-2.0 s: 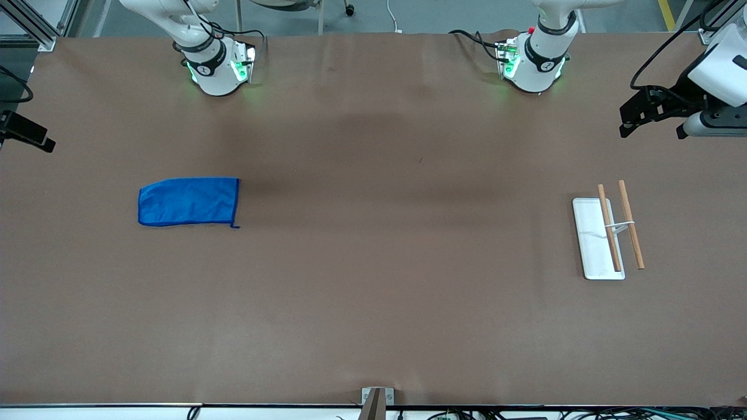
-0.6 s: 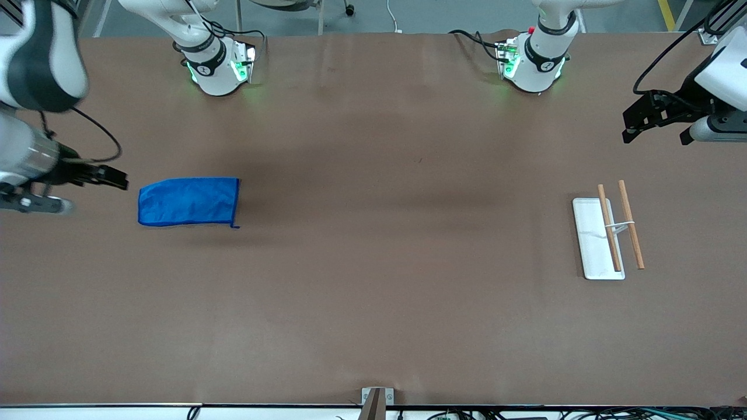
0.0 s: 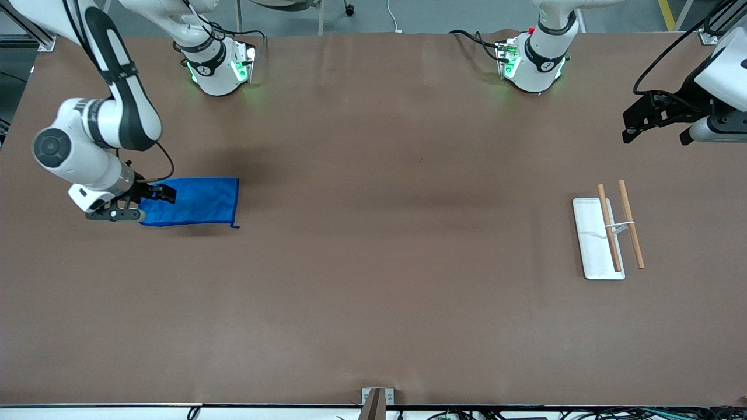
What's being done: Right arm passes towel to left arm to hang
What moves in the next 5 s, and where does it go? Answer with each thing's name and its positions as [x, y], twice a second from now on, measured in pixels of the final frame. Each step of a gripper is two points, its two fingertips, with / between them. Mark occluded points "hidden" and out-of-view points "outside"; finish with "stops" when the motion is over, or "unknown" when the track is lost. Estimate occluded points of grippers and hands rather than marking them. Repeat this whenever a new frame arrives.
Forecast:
blue towel: [189, 202] [189, 202] [190, 202] [191, 205] [204, 205] [247, 201] [297, 187] [356, 162] [405, 143] [416, 144] [428, 145]
robot's left gripper: [626, 140]/[679, 142] [626, 140]/[679, 142] [626, 141]/[678, 142] [626, 141]/[678, 143] [625, 141]/[677, 143] [602, 143]/[648, 151] [529, 196]/[546, 205] [479, 216]/[472, 221] [457, 184]/[442, 198] [447, 160]/[426, 177] [452, 143]/[428, 158]
robot's right gripper: [138, 200]/[170, 200] [163, 203]/[188, 202] [171, 204]/[184, 203] [176, 202]/[177, 202] [163, 201]/[164, 200] [218, 196]/[219, 195] [300, 172]/[301, 171] [362, 142]/[363, 141] [407, 126]/[408, 125] [426, 129]/[427, 128] [433, 128]/[434, 127]

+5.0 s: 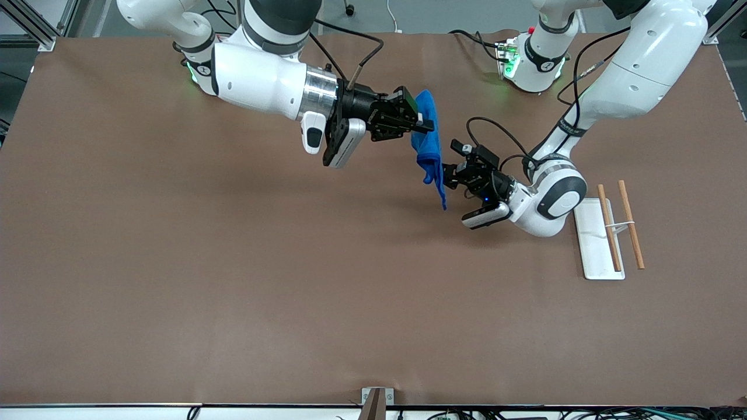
blue towel: [428, 145] [432, 145] [437, 150] [454, 175] [472, 200] [539, 205] [579, 217] [605, 219] [619, 216] [627, 214] [629, 215]
robot's left gripper: [451, 143]/[428, 157] [441, 144]/[431, 150] [444, 151]/[443, 151] [464, 164]/[463, 165] [495, 186]/[494, 186] [541, 191]/[541, 191] [603, 205]/[604, 204] [632, 205]/[633, 205] [654, 201]/[655, 200] [674, 199]/[675, 198] [672, 206]/[673, 205]
robot's right gripper: [433, 128]/[434, 127] [433, 127]/[434, 126] [432, 129]/[435, 126] [376, 174]/[399, 156] [281, 204]/[309, 191] [171, 200]/[202, 196] [76, 167]/[112, 171] outside/[37, 151] outside/[33, 138] outside/[41, 143] outside/[40, 142]

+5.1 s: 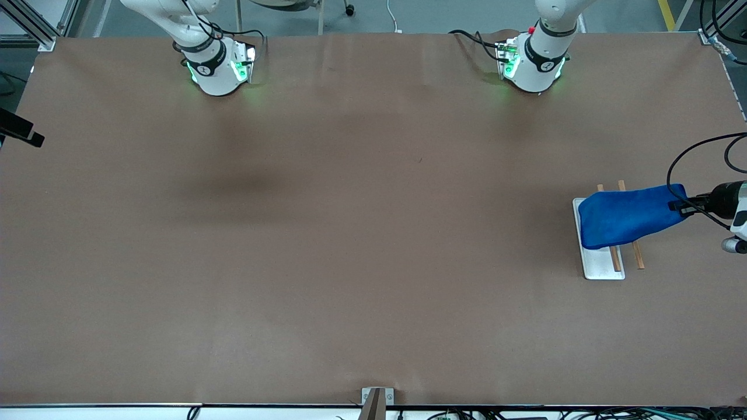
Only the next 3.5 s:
blue towel: [628, 216] [629, 215] [610, 219] stops
robot's left gripper: [671, 206]/[672, 206] [682, 206]/[685, 205] [681, 213]/[706, 206] [707, 209]/outside [701, 185]/outside [682, 173]/[737, 171] [652, 152]/[707, 151] [626, 127]/[677, 128]

